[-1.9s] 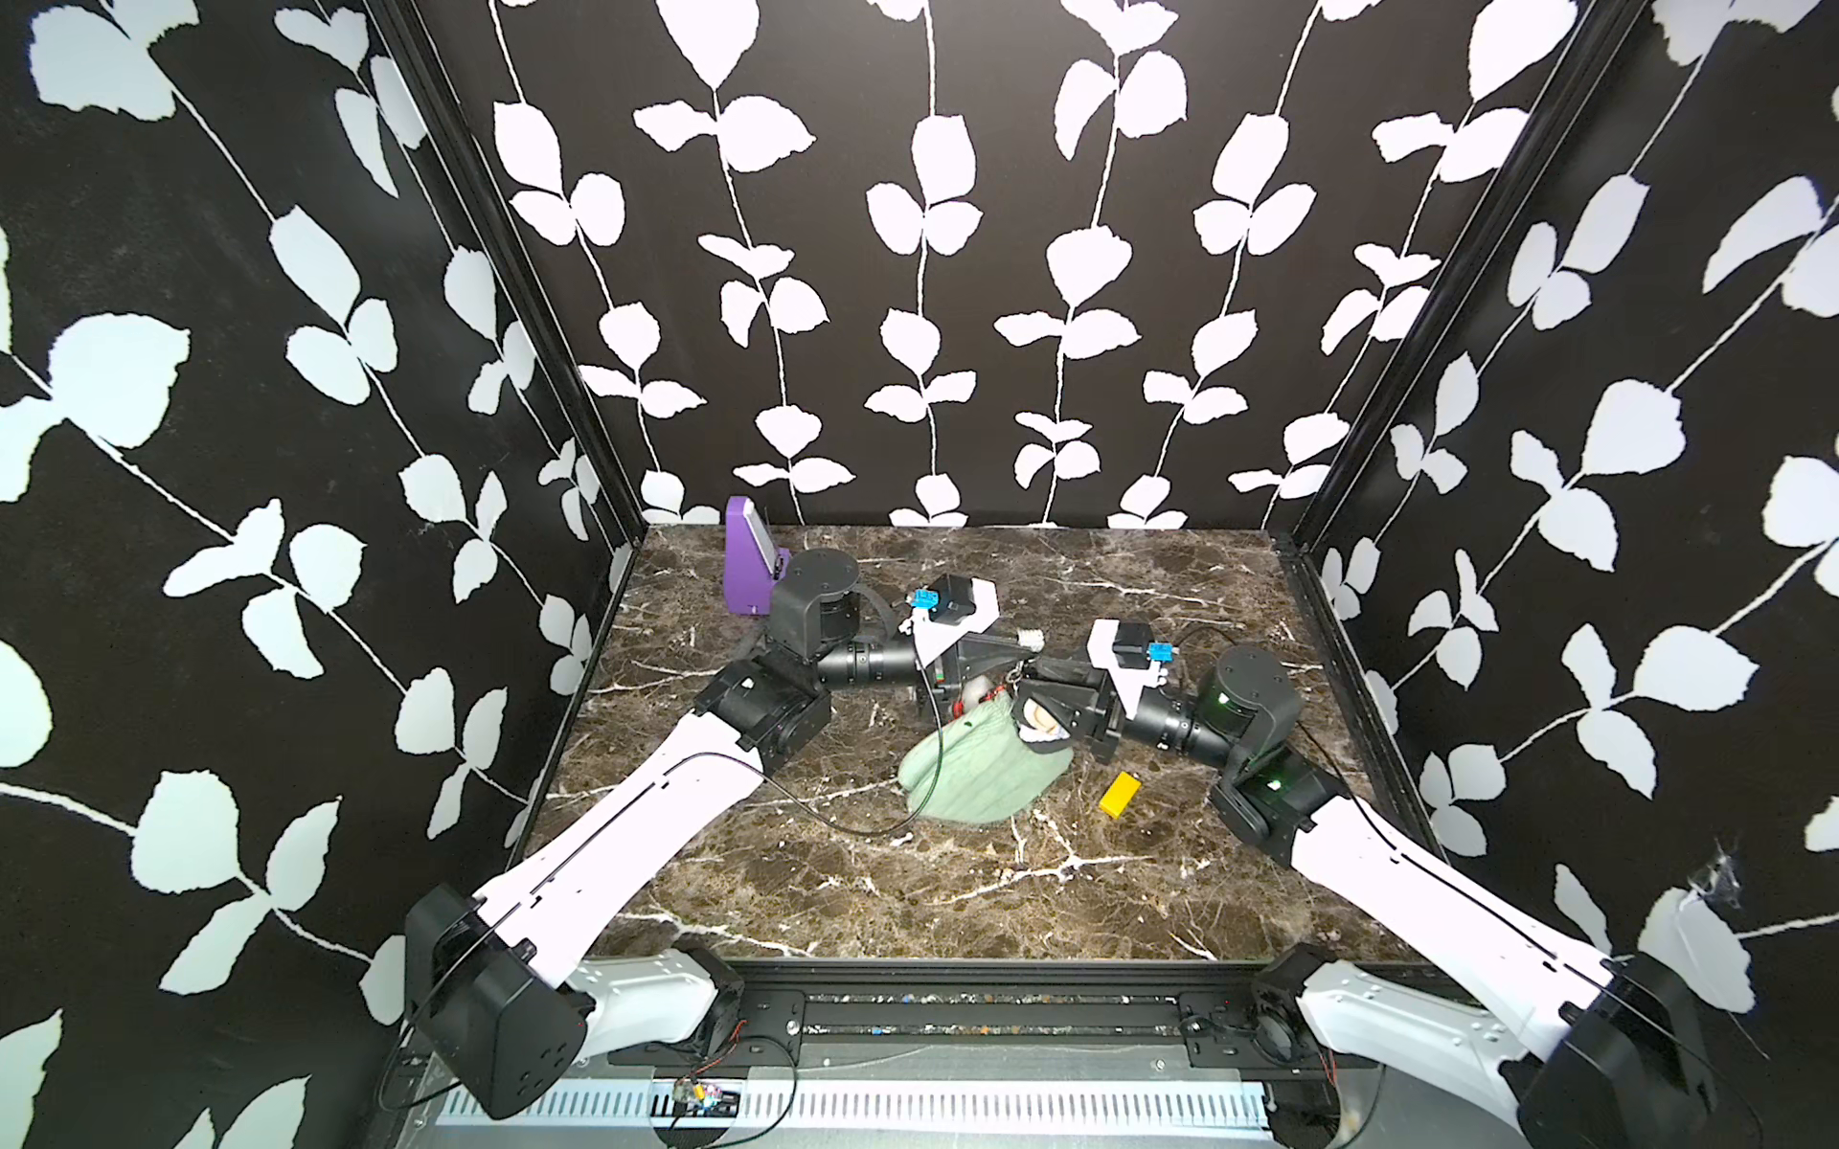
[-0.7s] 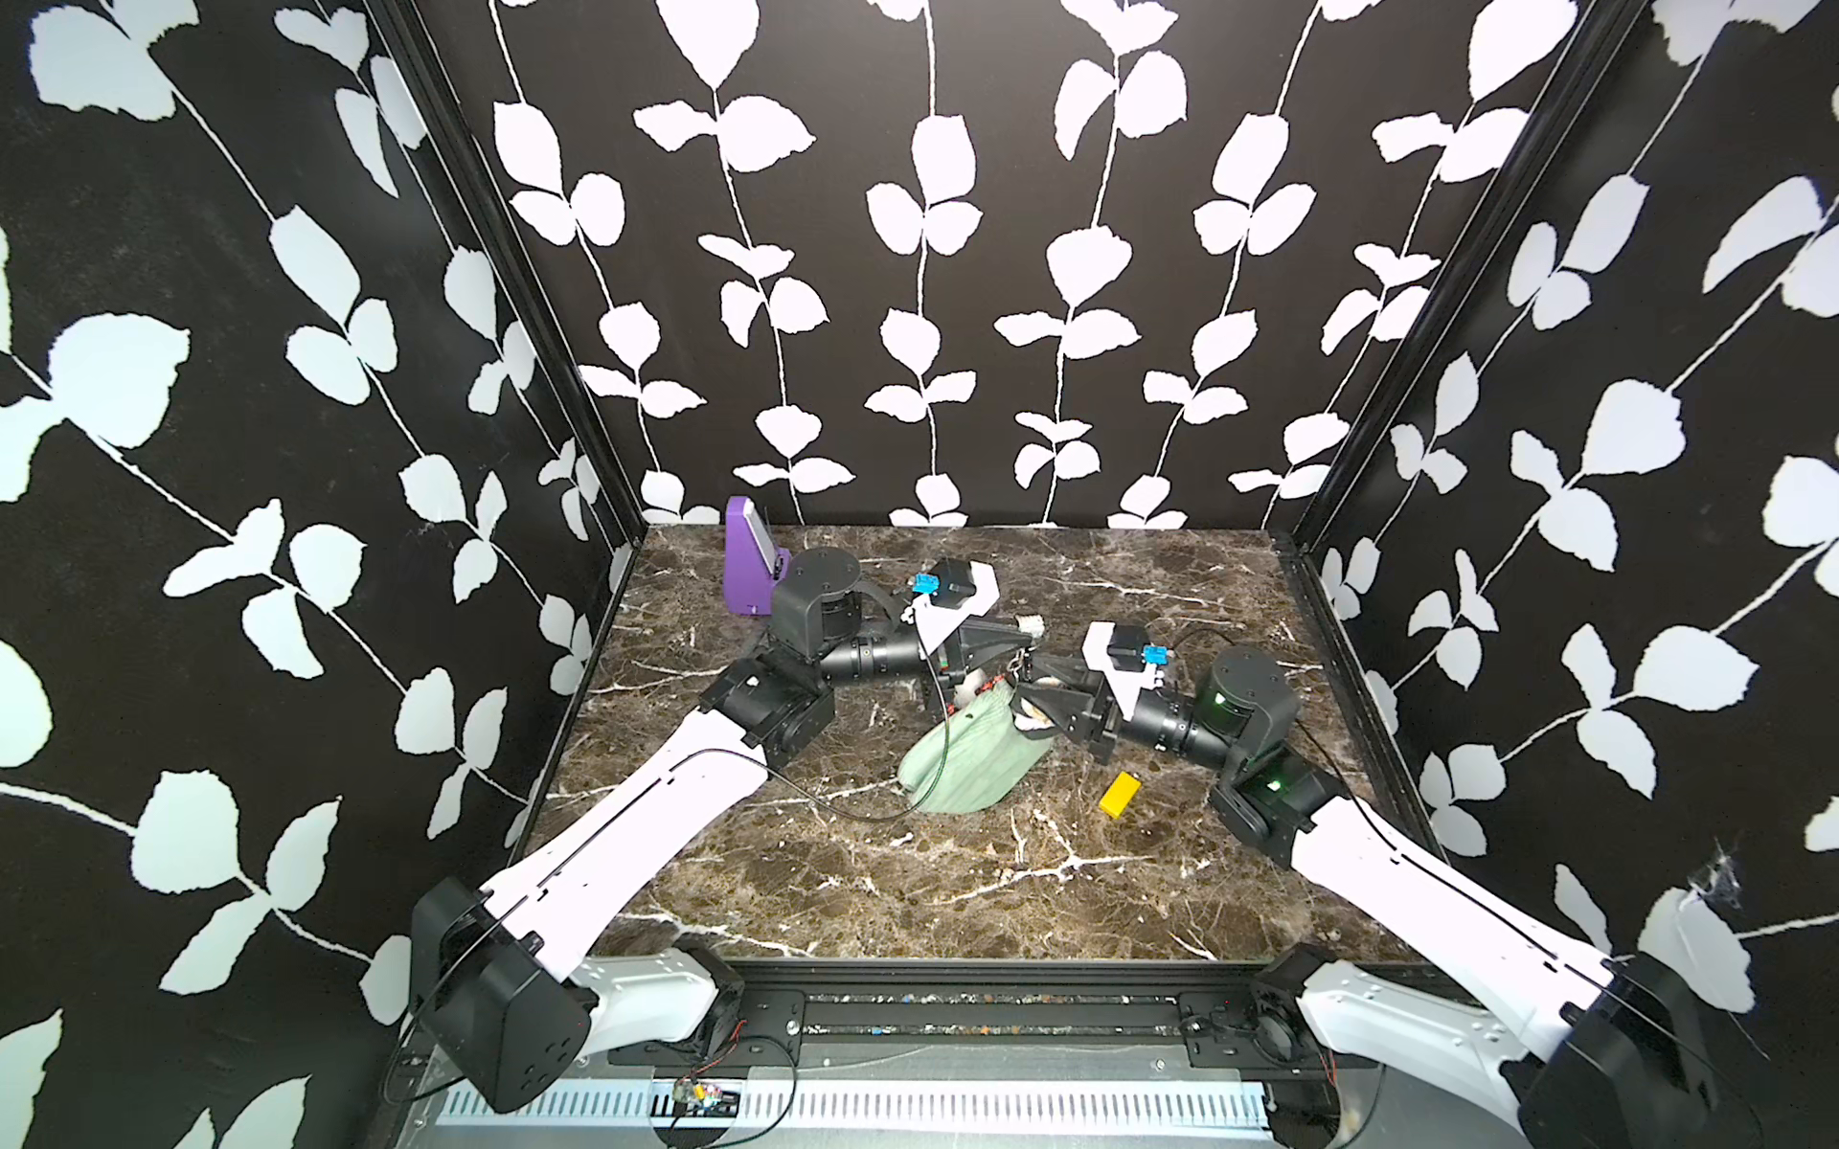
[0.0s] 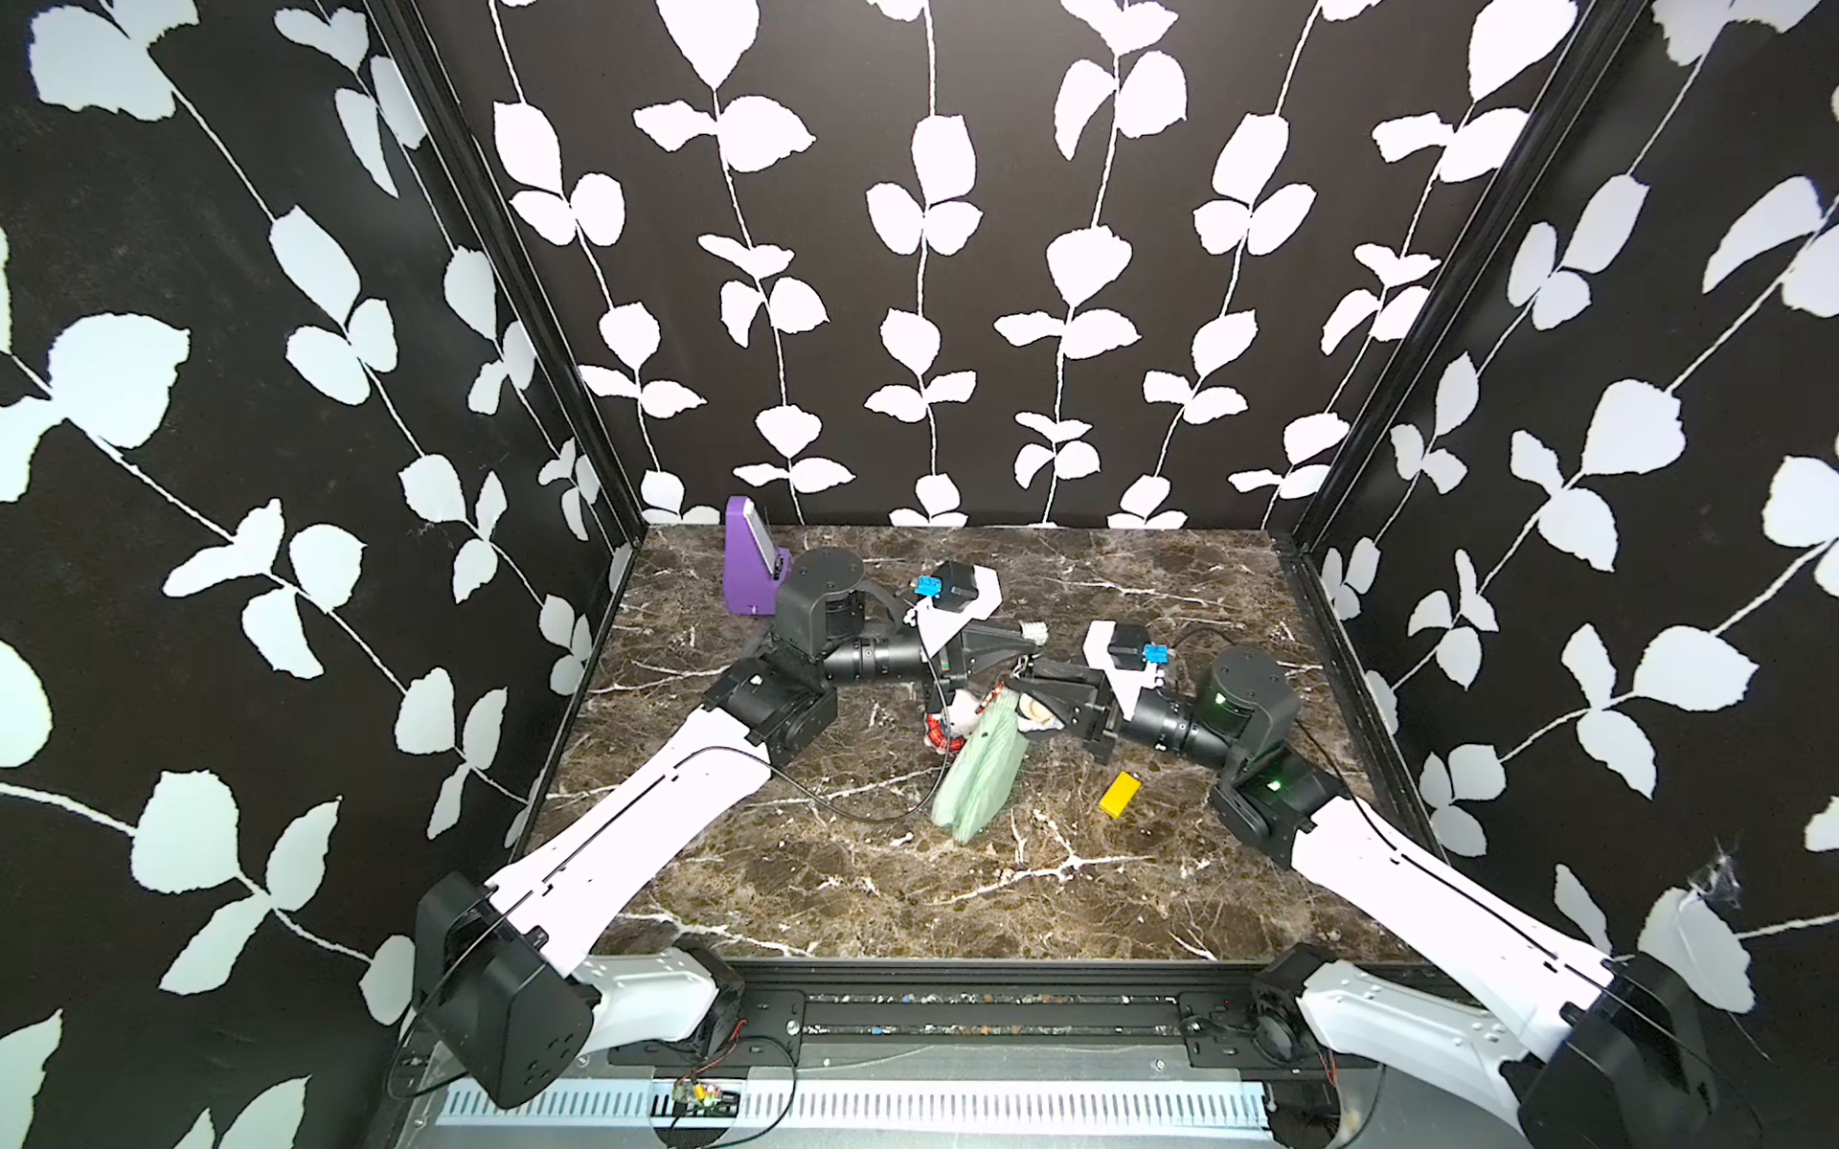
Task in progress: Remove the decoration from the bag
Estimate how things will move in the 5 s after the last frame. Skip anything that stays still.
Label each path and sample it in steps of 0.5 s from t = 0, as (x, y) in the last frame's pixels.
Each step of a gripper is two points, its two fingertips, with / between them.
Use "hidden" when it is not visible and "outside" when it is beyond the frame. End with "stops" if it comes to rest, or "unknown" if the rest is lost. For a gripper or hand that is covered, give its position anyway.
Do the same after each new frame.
light green shoulder bag: (980, 770) (984, 768) (988, 767) (988, 765) (993, 771) (1000, 783) (1000, 786) (988, 777) (978, 759) (951, 713) (925, 689)
black and white penguin plush charm: (1034, 707) (1036, 705) (1037, 704) (1041, 691) (1042, 691) (1040, 702) (1038, 705) (1037, 714) (1034, 725) (1044, 735) (1066, 726)
red and white figure charm: (954, 721) (955, 718) (957, 715) (960, 713) (964, 723) (965, 740) (965, 743) (969, 722) (976, 696) (959, 657) (950, 654)
left gripper: (1037, 632)/(1037, 641) (1034, 628)/(1034, 636) (1031, 623)/(1031, 632) (1031, 629)/(1031, 637) (1034, 638)/(1034, 646) (1037, 644)/(1037, 652) (1037, 637)/(1037, 646) (1034, 638)/(1034, 647) (1025, 634)/(1025, 642) (970, 605)/(974, 614) (934, 601)/(939, 610)
right gripper: (1014, 664)/(1009, 681) (1013, 662)/(1009, 676) (1011, 661)/(1009, 672) (1022, 652)/(1012, 679) (1031, 649)/(1017, 686) (1032, 655)/(1020, 687) (1026, 663)/(1020, 680) (1023, 668)/(1020, 678) (1025, 671)/(1022, 680) (1041, 677)/(1038, 686) (1062, 684)/(1064, 693)

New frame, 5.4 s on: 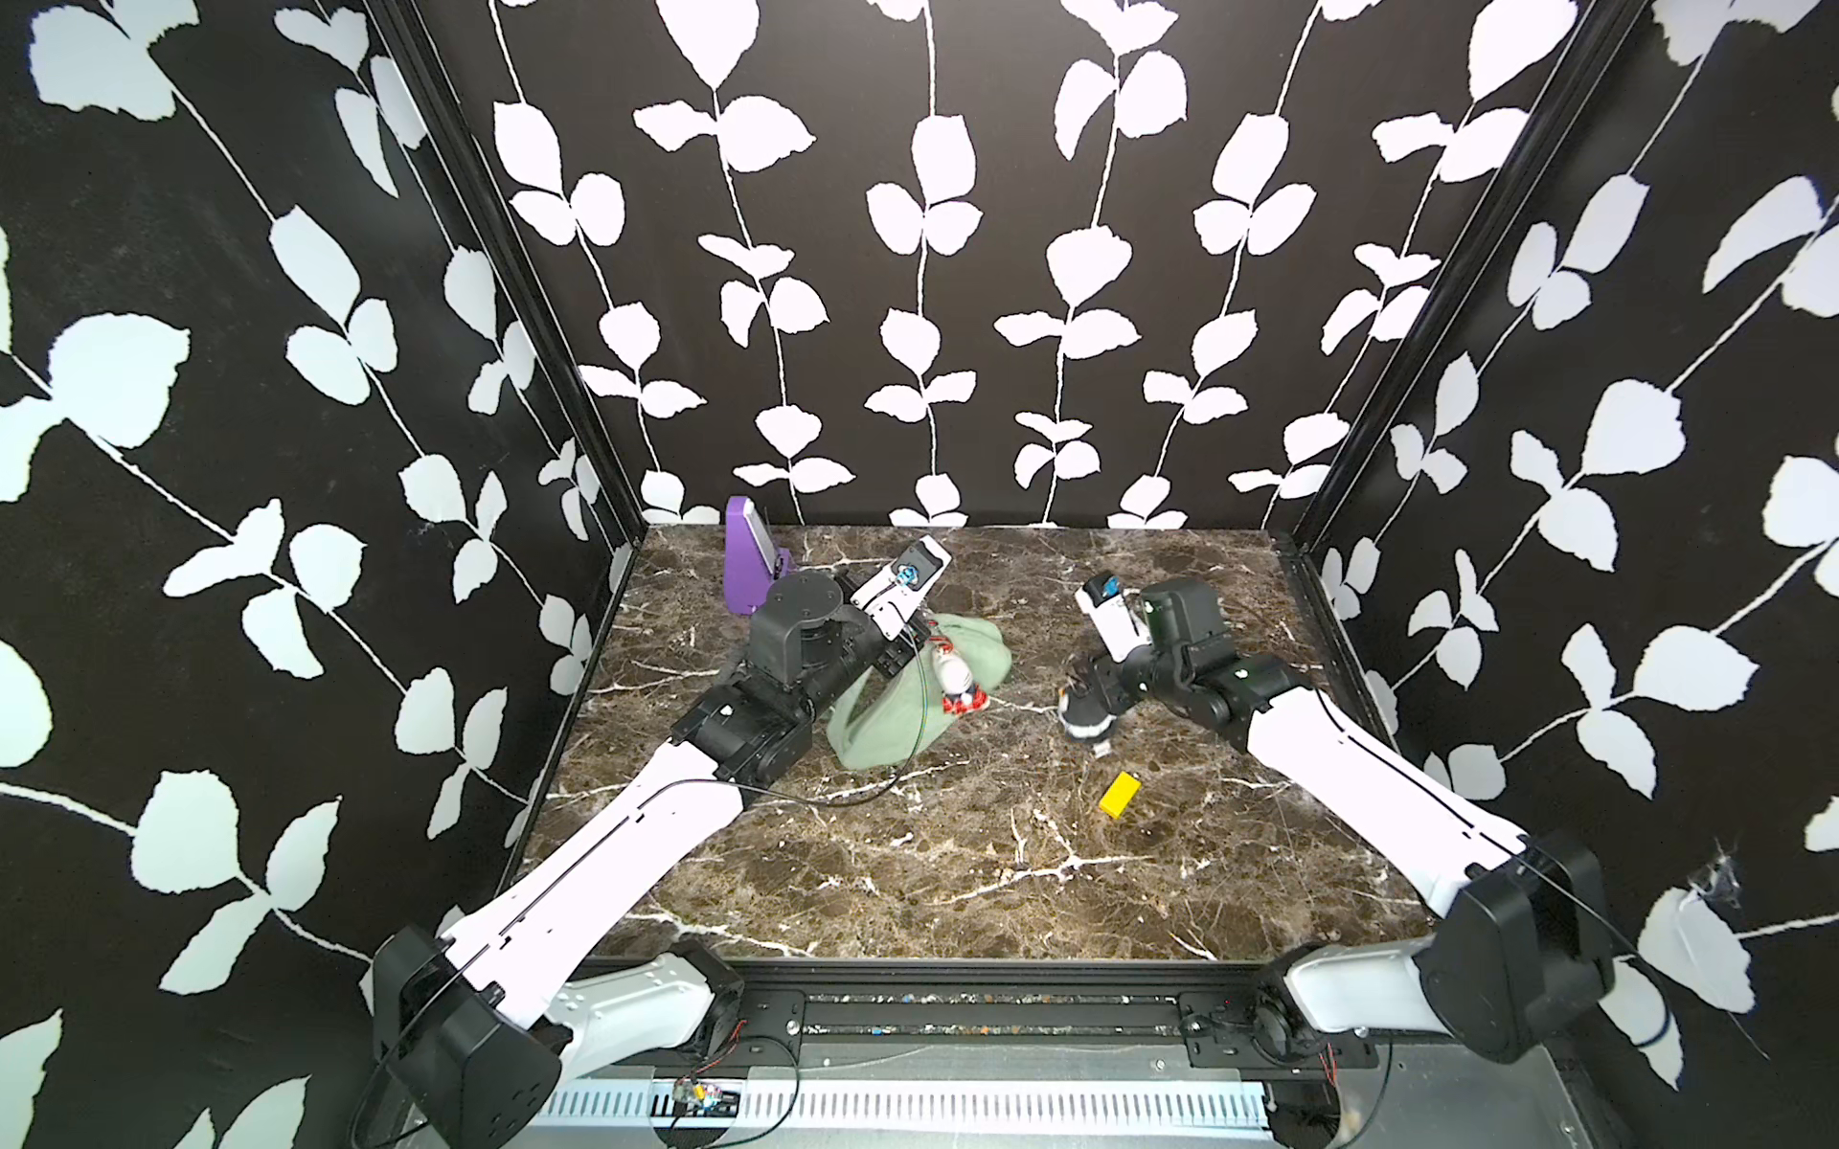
light green shoulder bag: (914, 692) (942, 704) (969, 715) (987, 720) (963, 698) (979, 707) (990, 703) (975, 714) (978, 711) (980, 726) (996, 734)
left gripper: (931, 618)/(934, 626) (954, 600)/(955, 609) (976, 583)/(977, 591) (996, 570)/(996, 578) (1003, 574)/(1003, 583) (1005, 573)/(1005, 581) (1015, 551)/(1015, 559) (1022, 561)/(1020, 572) (993, 587)/(990, 600) (983, 624)/(983, 654) (980, 646)/(983, 678)
right gripper: (1075, 689)/(1083, 698) (1044, 656)/(1048, 671) (1013, 622)/(1013, 645) (991, 597)/(988, 628) (1003, 612)/(1000, 649) (1001, 619)/(1000, 640) (998, 618)/(998, 629) (995, 619)/(995, 631) stops

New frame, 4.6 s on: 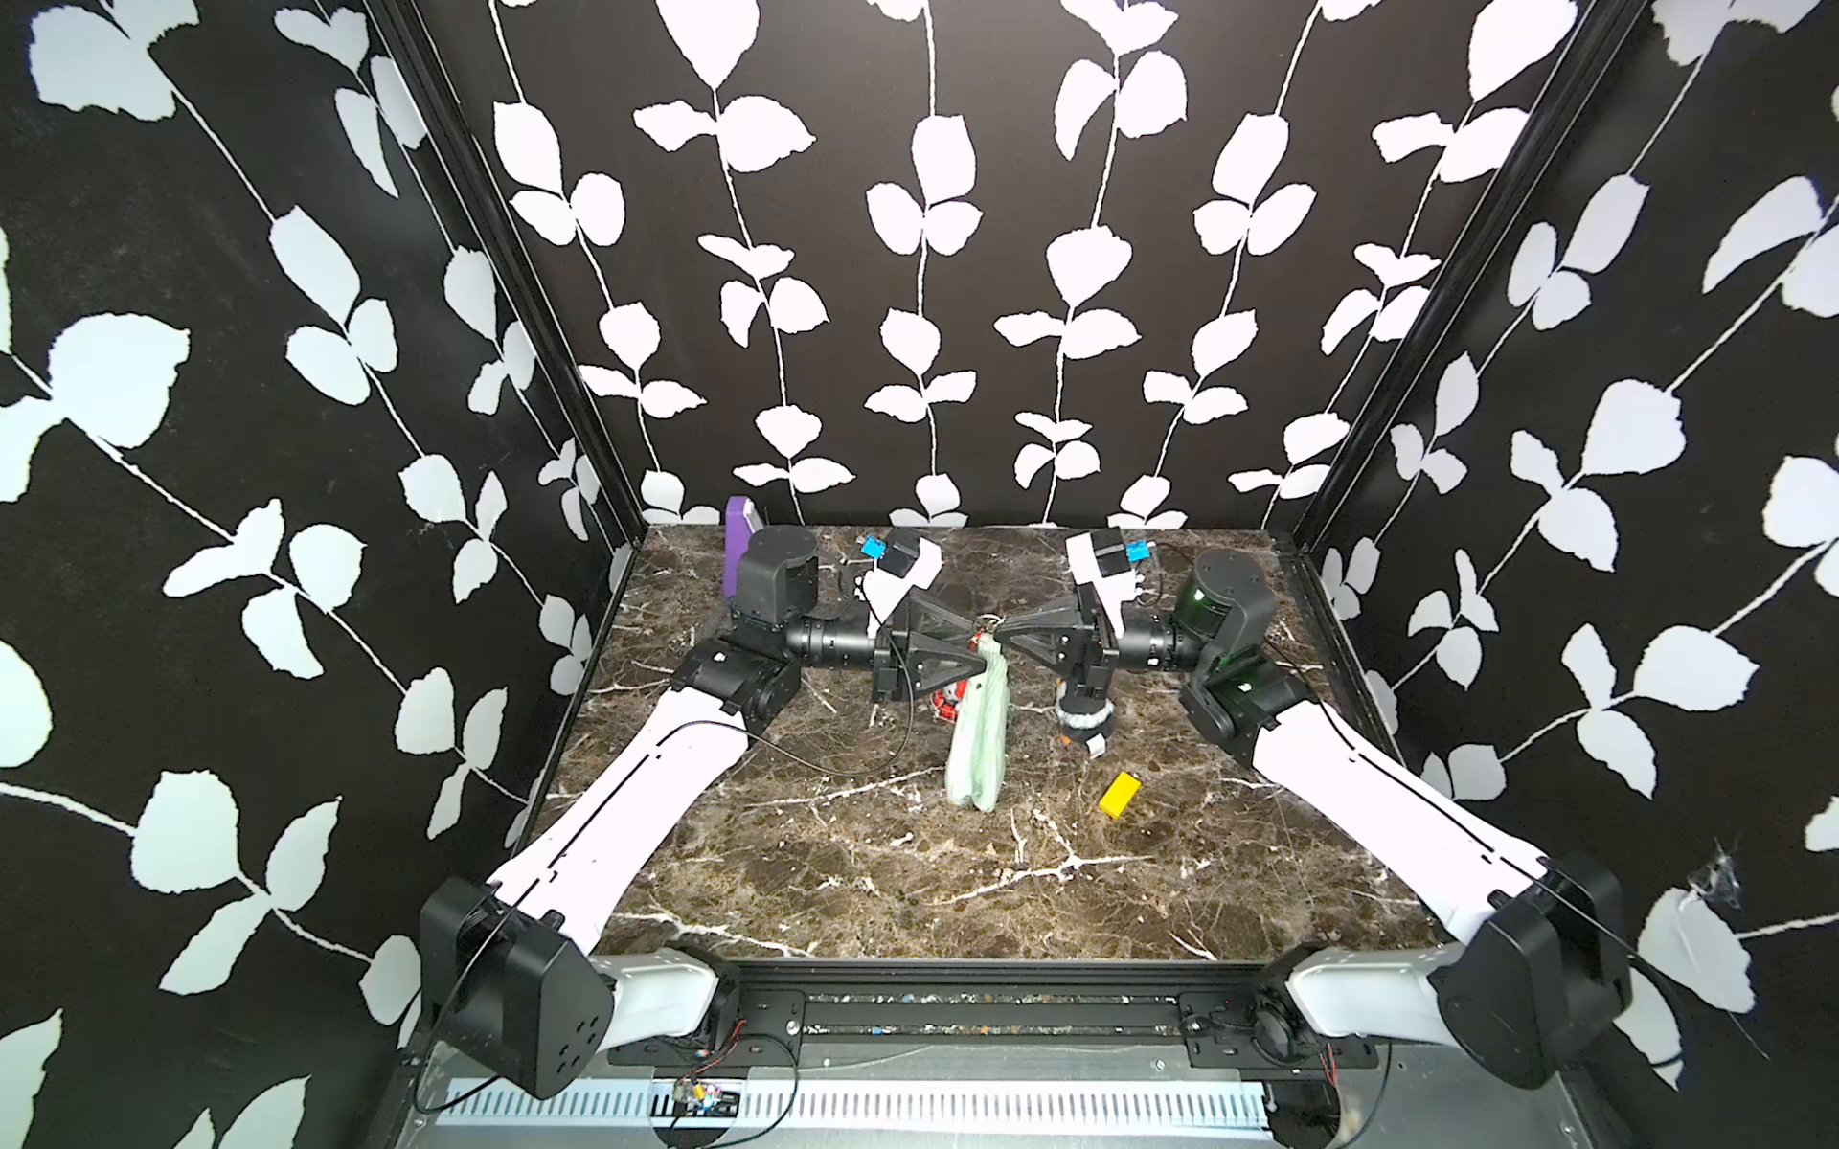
light green shoulder bag: (980, 730) (1000, 735) (1000, 735) (1000, 735) (998, 737) (993, 742) (1003, 732) (1029, 707) (1031, 710) (1063, 688) (1133, 691)
red and white figure charm: (954, 692) (957, 707) (963, 697) (970, 687) (975, 674) (976, 658) (965, 632) (911, 664) (954, 684) stops
left gripper: (983, 632)/(983, 666) (980, 649)/(983, 681) (986, 647)/(988, 670) (993, 645)/(994, 659) (998, 635)/(998, 644) (999, 614)/(999, 623) (980, 589)/(980, 597) (925, 643)/(919, 652) (945, 649)/(934, 664) stops
right gripper: (994, 626)/(994, 635) (1000, 635)/(1000, 643) (1005, 636)/(1005, 645) (1011, 637)/(1011, 646) (1014, 639)/(1014, 648) (1014, 642)/(1014, 651) (1017, 638)/(1017, 646) (1046, 618)/(1046, 626) (1060, 615)/(1060, 623) (1103, 597)/(1103, 606) (1160, 593)/(1161, 602)

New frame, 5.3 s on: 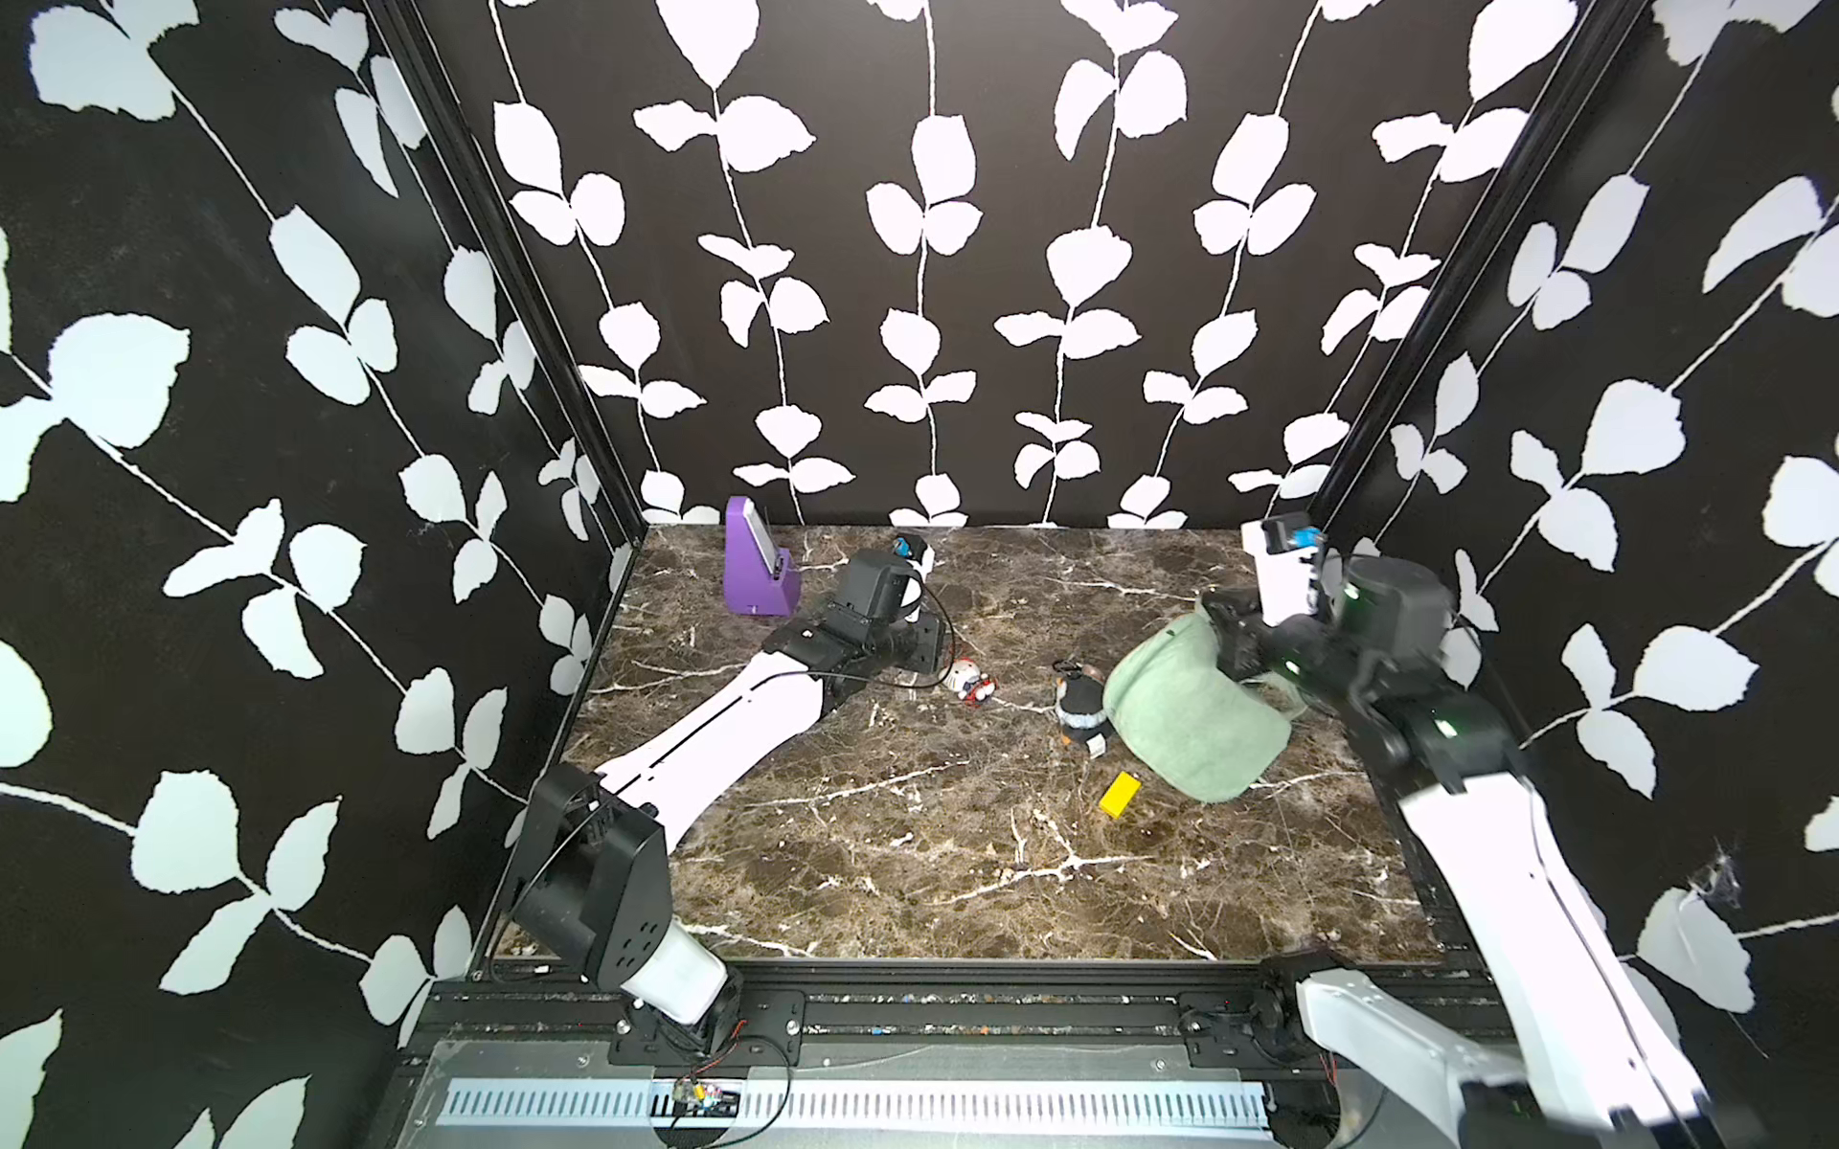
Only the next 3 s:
light green shoulder bag: (1195, 707) (1169, 668) (1171, 668) (1177, 677) stops
black and white penguin plush charm: (1080, 710) (1085, 695) (1066, 685) (1046, 678) stops
left gripper: (945, 643)/(937, 666) (945, 643)/(937, 666) (945, 643)/(937, 666) (936, 633)/(932, 654) (865, 605)/(878, 618) (724, 674)/(745, 680) (713, 695)/(736, 701)
right gripper: (1201, 597)/(1204, 606) (1172, 564)/(1173, 575) (1177, 567)/(1177, 579) (1186, 583)/(1187, 596) (1182, 616)/(1190, 637) (1189, 674)/(1191, 697) (1198, 704)/(1198, 727)

